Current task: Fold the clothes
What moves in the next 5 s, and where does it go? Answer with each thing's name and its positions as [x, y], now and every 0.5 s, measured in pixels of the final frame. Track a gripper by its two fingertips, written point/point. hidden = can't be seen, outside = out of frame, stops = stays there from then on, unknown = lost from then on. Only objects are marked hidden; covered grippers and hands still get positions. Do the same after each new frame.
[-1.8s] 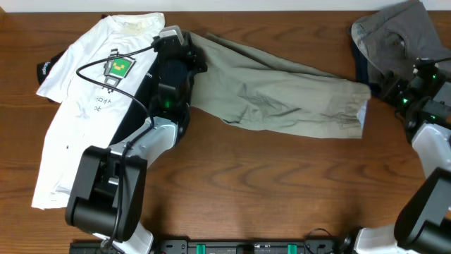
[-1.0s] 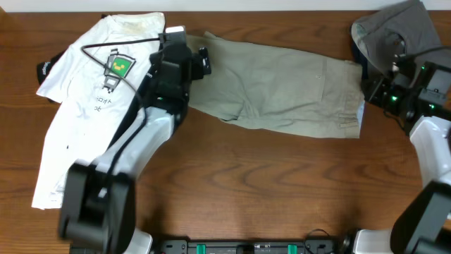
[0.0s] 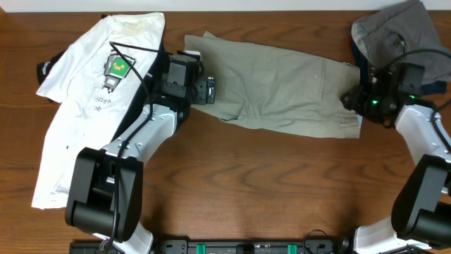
khaki shorts: [272, 87] [272, 87] [272, 87] [272, 87] [282, 104] [288, 109] [294, 116] [300, 124] [287, 116] [273, 108] [261, 103]
robot's left gripper: [179, 78]/[210, 83] [181, 77]/[212, 82] [181, 77]/[212, 82] [181, 77]/[212, 82] [192, 74]/[219, 80] [207, 81]/[209, 81] [206, 83]/[207, 84] [218, 87]/[218, 87] [226, 95]/[227, 95] stops
robot's right gripper: [344, 98]/[359, 106] [345, 113]/[364, 125] [349, 114]/[360, 121] [351, 119]/[351, 119] [366, 138]/[366, 138] [370, 134]/[370, 134] [374, 136]/[374, 136] [382, 135]/[382, 135] [357, 101]/[357, 101] [294, 67]/[294, 67] [247, 68]/[247, 68]

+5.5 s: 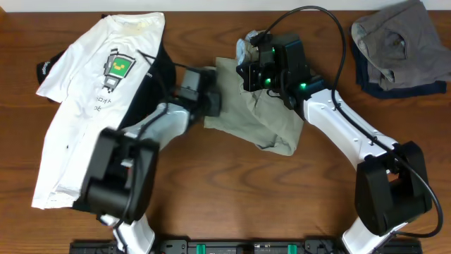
khaki shorts: [254, 101] [245, 99] [244, 101] [244, 101] [244, 101] [244, 101] [251, 97] [263, 97] [268, 97] stops
robot's left gripper: [211, 97]/[212, 97] [178, 77]/[179, 77] [170, 78]/[171, 78] [183, 84]/[187, 84] [163, 86]/[168, 85] [159, 89]/[165, 87] [159, 89]/[165, 87] [157, 87]/[163, 85] [110, 95]/[124, 87] [109, 99]/[122, 90] [109, 100]/[123, 91]
robot's right gripper: [238, 69]/[238, 69] [225, 72]/[226, 71] [209, 94]/[231, 85] [266, 89]/[292, 87] [254, 111]/[278, 107] [257, 131]/[281, 129] [275, 123]/[302, 124] [305, 111]/[337, 113] [250, 83]/[282, 69] [217, 120]/[239, 100] [222, 126]/[241, 109]

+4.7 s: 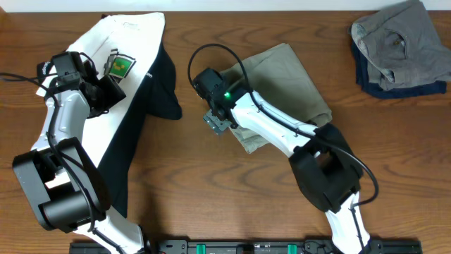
khaki shorts: [268, 97] [269, 97] [273, 95] [285, 86] [305, 61] [338, 32] [395, 14] [434, 4] [440, 6] [433, 8] [412, 13]
robot's right gripper: [218, 122]/[239, 104] [226, 124]/[242, 111] [246, 110]/[247, 110] [259, 104]/[259, 104] [294, 48]/[294, 48] outside outside outside outside outside [428, 6]/[429, 6]

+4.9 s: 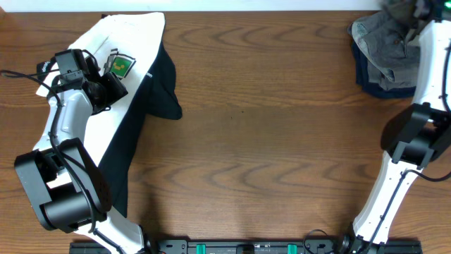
khaki shorts: [413, 11] [409, 27] [404, 42] [399, 44] stops
robot's right gripper: [439, 2]/[439, 2] [361, 39]/[381, 36] [332, 46]/[359, 44] [382, 16]/[419, 19] [396, 40]/[430, 44] [390, 58]/[421, 62] [393, 48]/[424, 53] outside [378, 32]/[409, 29] [377, 31]/[408, 29] [398, 9]/[434, 7]

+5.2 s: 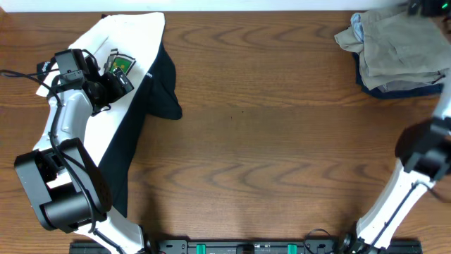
robot's right gripper: outside outside [372, 21]/[402, 47] [372, 29]/[404, 56] [344, 15]/[391, 9] [326, 90]/[368, 79] [318, 134]/[356, 125] [319, 142]/[357, 134] stops

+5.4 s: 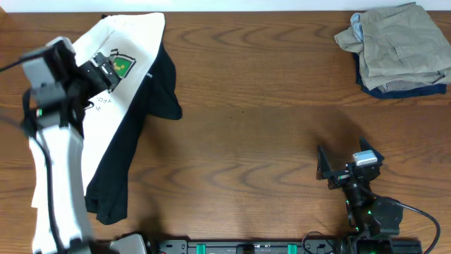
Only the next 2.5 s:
robot's left gripper: [79, 77]/[111, 61] [103, 108]/[141, 103] [119, 127]/[157, 129] [122, 136]/[159, 138] [122, 141]/[159, 142] [123, 142]/[160, 142]

